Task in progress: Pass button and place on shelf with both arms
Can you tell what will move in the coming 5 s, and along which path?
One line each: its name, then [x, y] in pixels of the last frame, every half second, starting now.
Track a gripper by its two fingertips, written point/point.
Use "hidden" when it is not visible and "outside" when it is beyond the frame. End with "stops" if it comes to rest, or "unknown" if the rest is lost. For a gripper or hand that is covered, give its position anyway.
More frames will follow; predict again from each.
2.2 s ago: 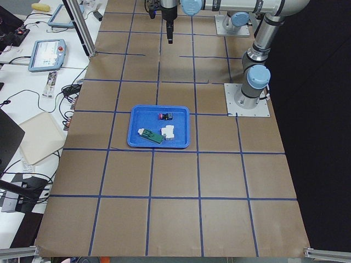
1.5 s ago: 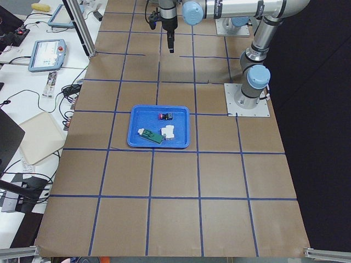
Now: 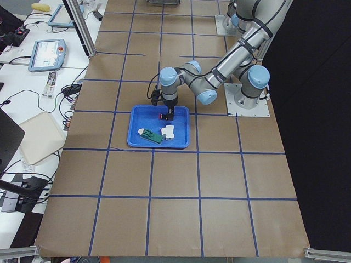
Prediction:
red-capped black push button: [166, 116] [166, 116] [165, 116] [163, 113] [160, 94] [158, 75] [159, 59] [161, 45] [163, 36] hidden hidden
robot's left gripper: [172, 120]/[173, 108] [171, 122]/[172, 110] [171, 121]/[172, 113] [168, 118]/[169, 113] [158, 104]/[162, 100] [155, 78]/[161, 76] [157, 62]/[163, 61] [158, 49]/[165, 49] [162, 33]/[168, 33] [167, 24]/[173, 24] [169, 21]/[175, 21]
robot's right gripper: outside outside outside outside outside outside outside outside outside outside outside/[166, 1]

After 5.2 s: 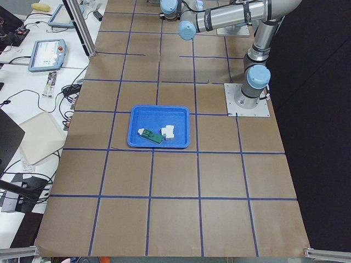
robot's left gripper: [169, 21]/[175, 21] [169, 19]/[175, 19] [170, 18]/[176, 18] [170, 18]/[176, 18] [170, 18]/[176, 18] [170, 18]/[176, 18] [166, 19]/[180, 18] [165, 25]/[179, 21] [163, 30]/[176, 24] [161, 35]/[173, 29] [163, 38]/[169, 28]
robot's right gripper: [181, 0]/[167, 1] [182, 2]/[168, 2] [181, 5]/[167, 5] [180, 7]/[166, 7] [178, 9]/[167, 9] [176, 11]/[170, 10] [175, 10]/[169, 10] [169, 1]/outside outside outside outside

